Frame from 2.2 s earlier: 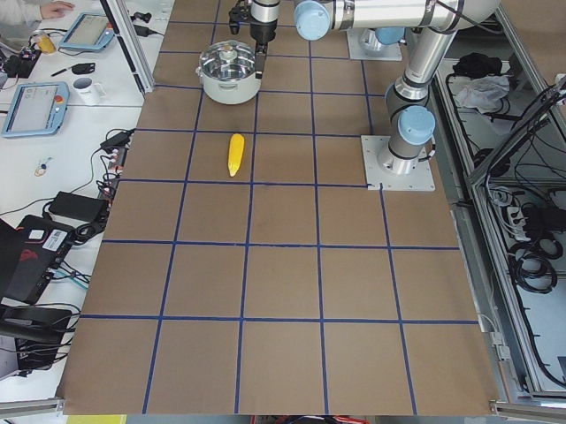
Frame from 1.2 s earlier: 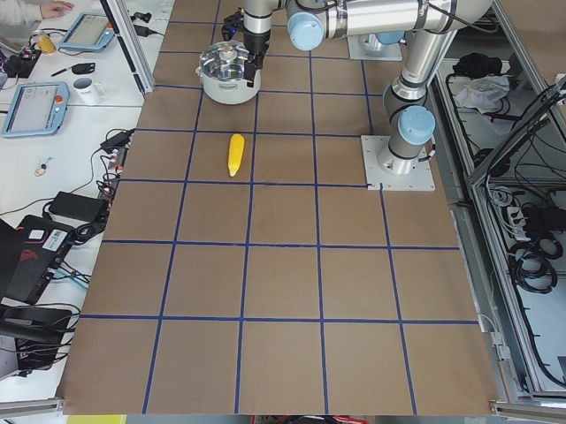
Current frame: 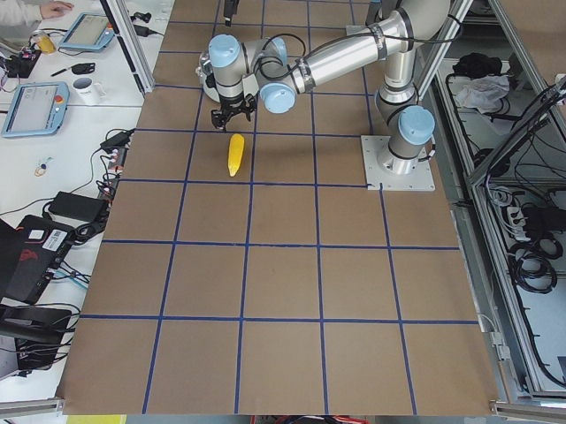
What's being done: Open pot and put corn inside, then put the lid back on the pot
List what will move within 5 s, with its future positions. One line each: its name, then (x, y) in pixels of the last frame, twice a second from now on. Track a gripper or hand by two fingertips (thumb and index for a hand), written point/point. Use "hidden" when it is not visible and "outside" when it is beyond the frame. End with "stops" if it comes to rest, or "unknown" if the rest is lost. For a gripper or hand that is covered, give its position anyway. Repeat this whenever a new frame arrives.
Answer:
yellow corn cob: (235, 154) (235, 154) (235, 154) (235, 154) (235, 152) (233, 132) (230, 113) (229, 93) (228, 73) (227, 58) (227, 63)
glass pot lid: (228, 60) (228, 60) (228, 60) (228, 60) (229, 57) (240, 36) (250, 14) (256, 1) hidden hidden hidden
human hand: (65, 4)/(73, 7) (65, 4)/(73, 7) (65, 4)/(73, 7) (65, 4)/(73, 7) (65, 4)/(73, 7) (65, 4)/(73, 7) (65, 4)/(73, 7) (61, 5)/(69, 8) (51, 10)/(59, 10) (42, 15)/(49, 14) (34, 24)/(41, 25)
robot's left gripper: (226, 133)/(248, 122) (221, 146)/(244, 139) (224, 152)/(246, 147) (226, 156)/(248, 150) (225, 159)/(247, 153) (228, 160)/(243, 156) (225, 141)/(236, 139) (226, 87)/(235, 87) (221, 57)/(229, 58) stops
robot's right gripper: (228, 28)/(233, 17) (221, 53)/(227, 41) (222, 59)/(226, 47) (224, 60)/(227, 51) (223, 58)/(225, 51) (227, 35)/(229, 28) (244, 2)/outside outside stops

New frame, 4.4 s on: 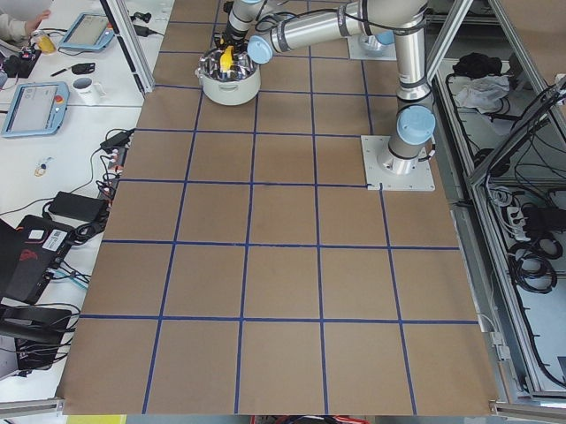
yellow corn cob: (227, 57) (227, 62) (227, 68) stops
human hand: (43, 13)/(50, 11) (35, 22)/(43, 23) (27, 31)/(35, 34) (24, 35)/(32, 39) stops
robot's left gripper: (222, 57)/(229, 59) (222, 60)/(229, 61) (215, 53)/(235, 54) (213, 50)/(233, 45) (212, 66)/(227, 53) (231, 67)/(240, 50) (248, 94)/(246, 74) (256, 115)/(251, 94) (261, 111)/(255, 91) (258, 109)/(254, 91) (260, 101)/(256, 82)
robot's right gripper: outside outside outside outside outside (231, 32)/(233, 25) (228, 51)/(230, 44) (228, 55)/(229, 48) stops

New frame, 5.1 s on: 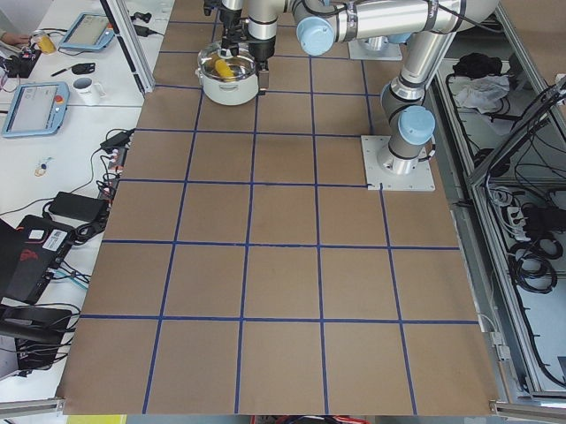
robot's left gripper: (261, 96)/(258, 78) (264, 86)/(262, 68) (264, 85)/(262, 66) (264, 86)/(262, 68) (262, 87)/(260, 68) (262, 84)/(260, 66) stops

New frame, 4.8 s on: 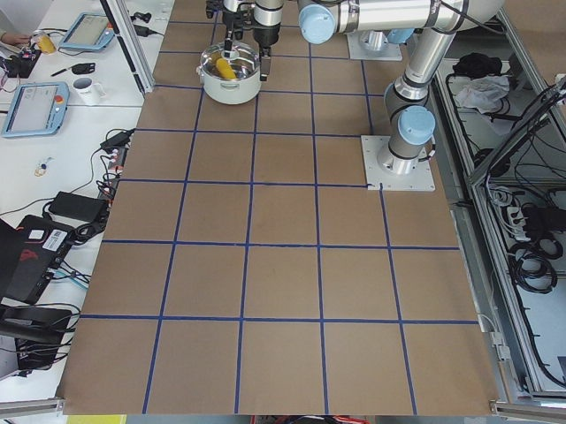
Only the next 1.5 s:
robot's right gripper: (227, 59)/(228, 52) (224, 58)/(228, 45) (237, 32)/(240, 20) outside

